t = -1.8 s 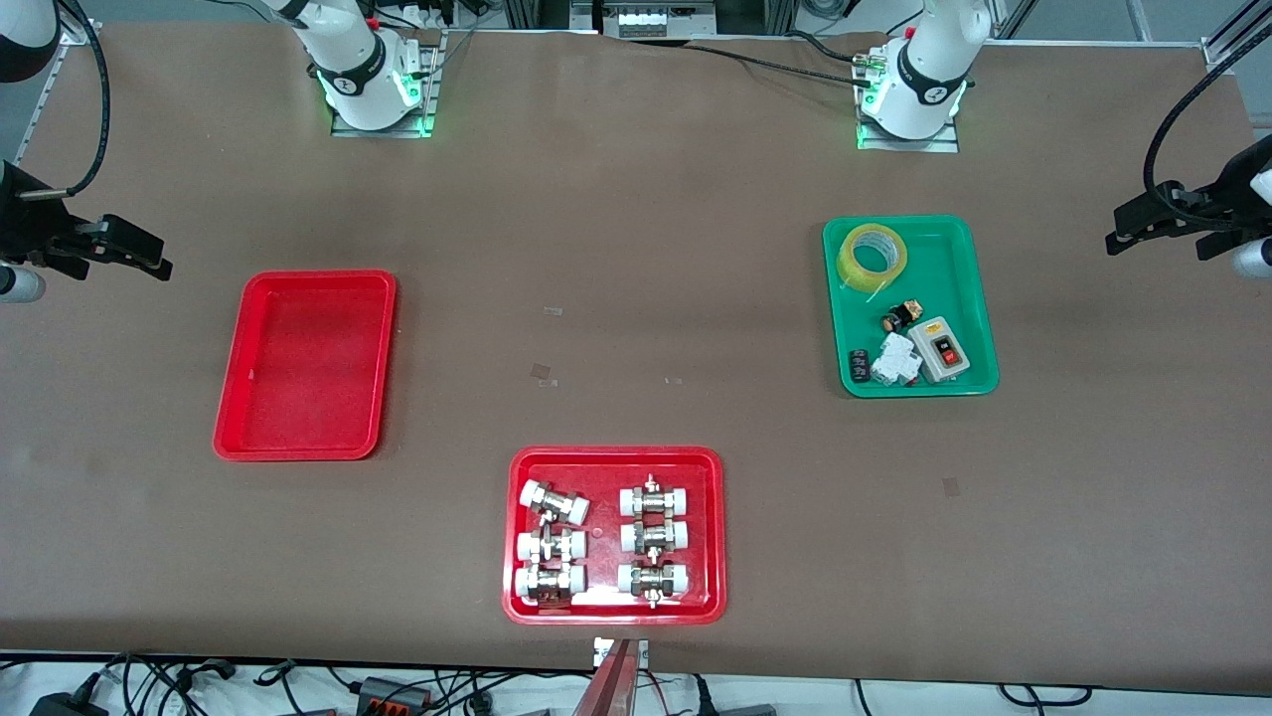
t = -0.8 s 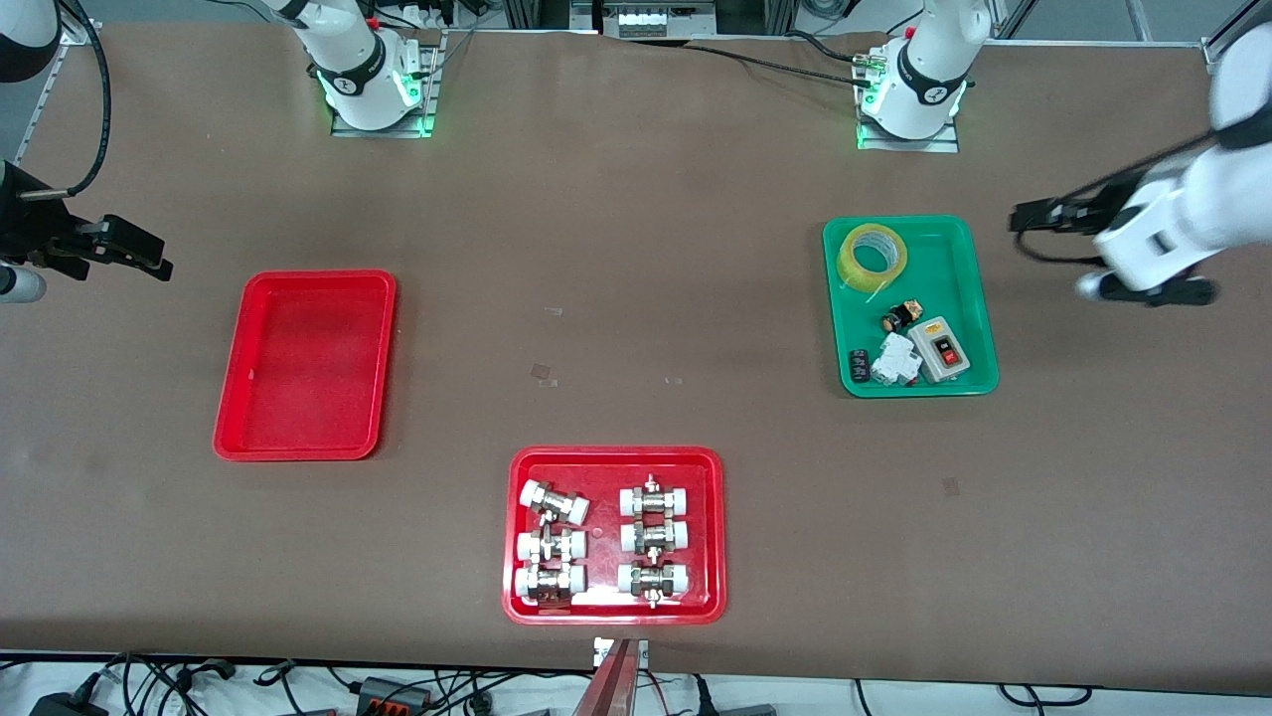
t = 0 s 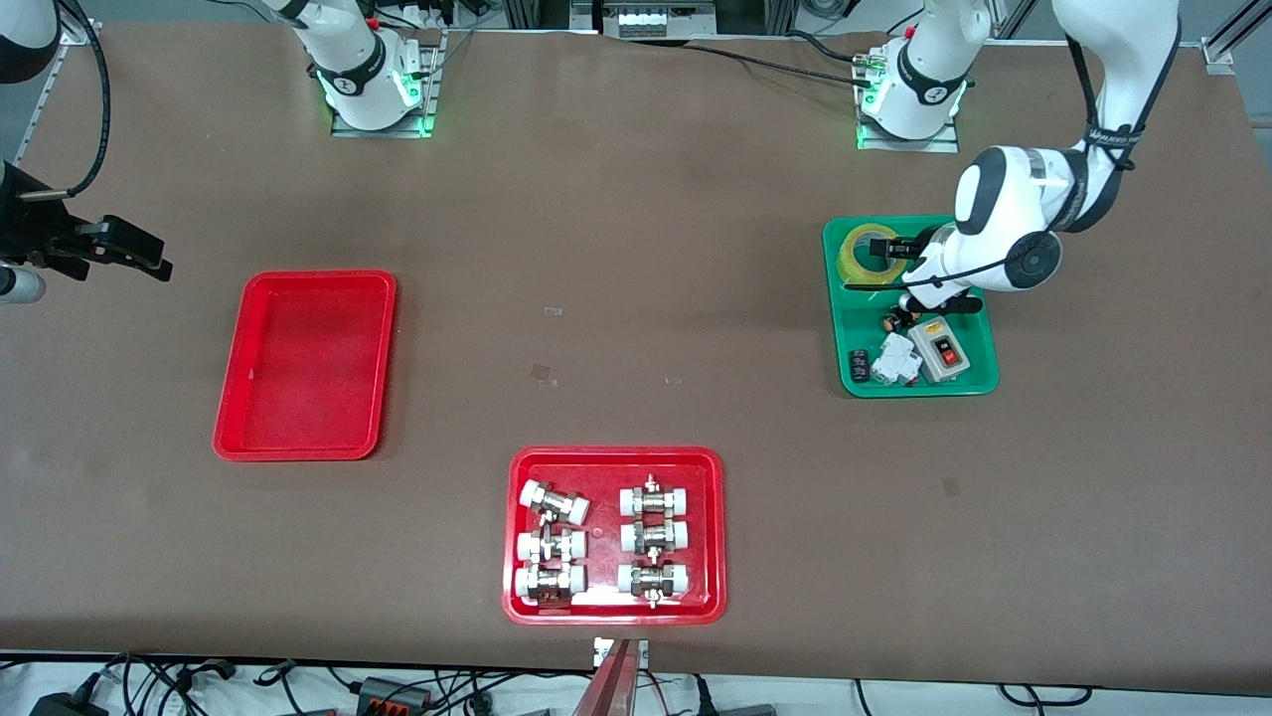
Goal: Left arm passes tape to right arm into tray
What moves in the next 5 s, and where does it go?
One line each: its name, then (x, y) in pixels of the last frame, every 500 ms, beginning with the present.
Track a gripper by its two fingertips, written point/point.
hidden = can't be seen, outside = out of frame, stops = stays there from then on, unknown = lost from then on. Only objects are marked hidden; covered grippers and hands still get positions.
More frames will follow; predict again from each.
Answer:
yellow tape roll: (871, 257) (871, 255) (871, 254) (875, 252) (821, 229) (681, 184) (604, 195) (595, 215) (604, 221) stops
robot's left gripper: (875, 246)/(923, 247) (874, 244)/(913, 244) (888, 249)/(900, 248) (904, 253)/(916, 253) (853, 231)/(866, 234) (697, 167)/(711, 170) (613, 187)/(626, 185) (616, 202)/(629, 199) (626, 208)/(639, 205) stops
robot's right gripper: (87, 273)/(164, 274) (88, 273)/(165, 274) (88, 274)/(165, 274) (88, 274)/(164, 275) (117, 285)/(191, 284) (220, 285)/(292, 273) (323, 269)/(378, 245) (423, 243)/(468, 202) (488, 238)/(535, 206) (532, 226)/(583, 192) (552, 224)/(603, 190)

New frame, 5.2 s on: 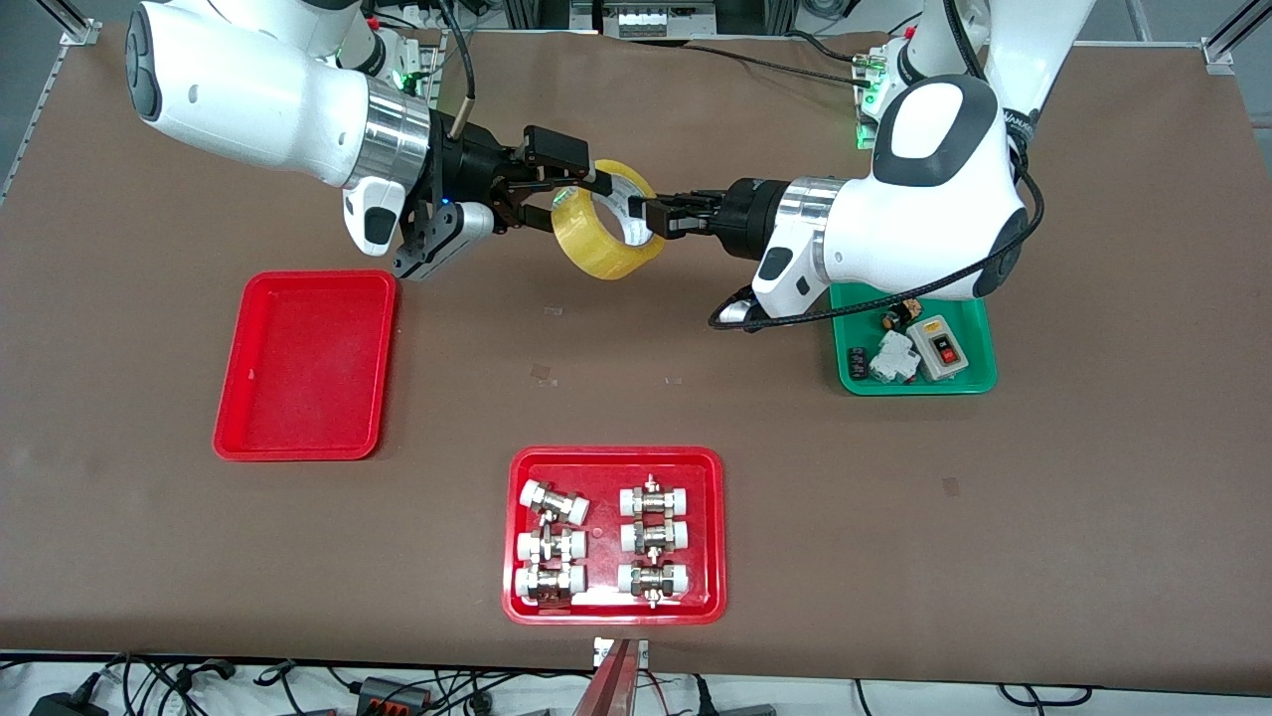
yellow tape roll: (608, 219) (608, 219) (609, 221) (605, 231) (561, 281) (417, 375) (314, 372) (309, 365) stops
robot's left gripper: (629, 206)/(641, 203) (630, 206)/(642, 203) (630, 207)/(643, 204) (636, 204)/(660, 198) (735, 229)/(788, 216) (914, 209)/(977, 220) (1009, 248)/(1083, 265) (994, 231)/(1068, 254) (1035, 269)/(1115, 290) (1075, 256)/(1159, 270) (1071, 245)/(1156, 257)
robot's right gripper: (557, 222)/(609, 188) (560, 227)/(607, 196) (575, 224)/(604, 204) (573, 229)/(602, 210) (533, 286)/(560, 273) (379, 377)/(397, 380) (283, 372)/(290, 373) (289, 366)/(294, 364) (290, 362)/(295, 359) (280, 356)/(293, 350) (268, 356)/(296, 350)

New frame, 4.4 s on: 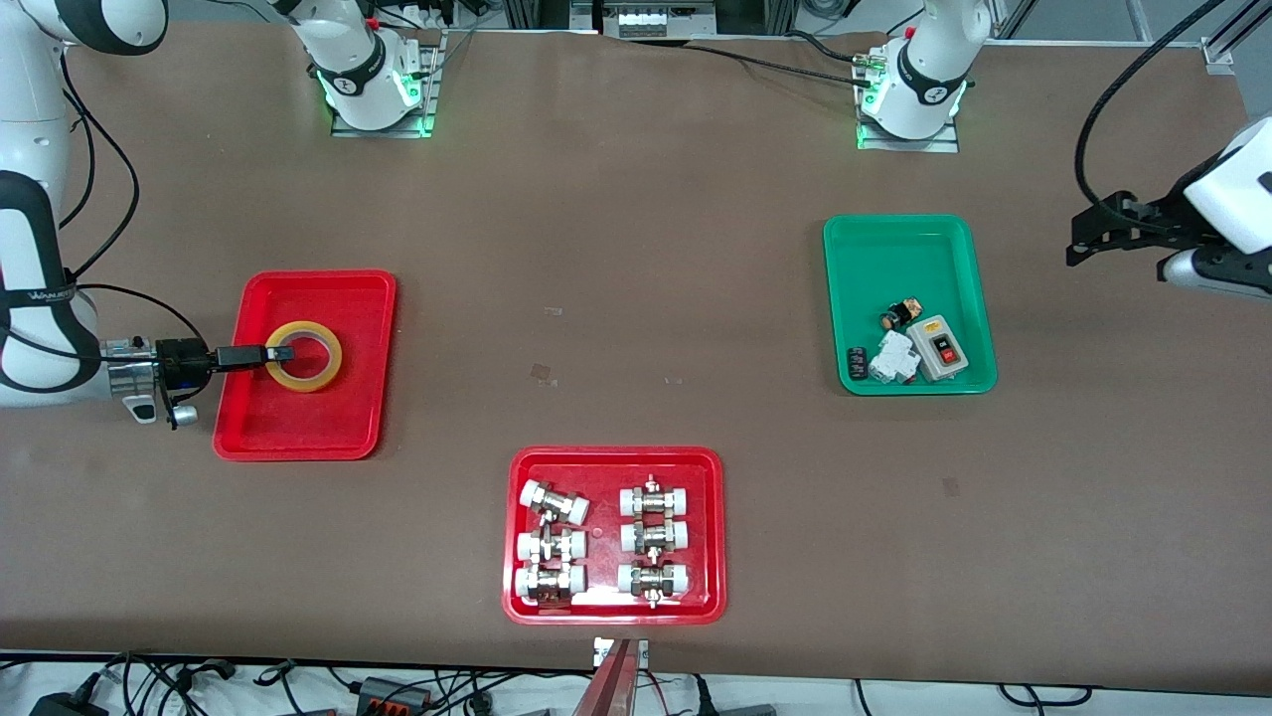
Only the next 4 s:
robot's right gripper: (284, 357)/(294, 352) (273, 354)/(297, 349) (254, 365)/(293, 357) (212, 366)/(264, 361) (123, 326)/(193, 323) (71, 330)/(149, 335) (64, 339)/(144, 344) (63, 311)/(144, 316) (79, 275)/(158, 279)

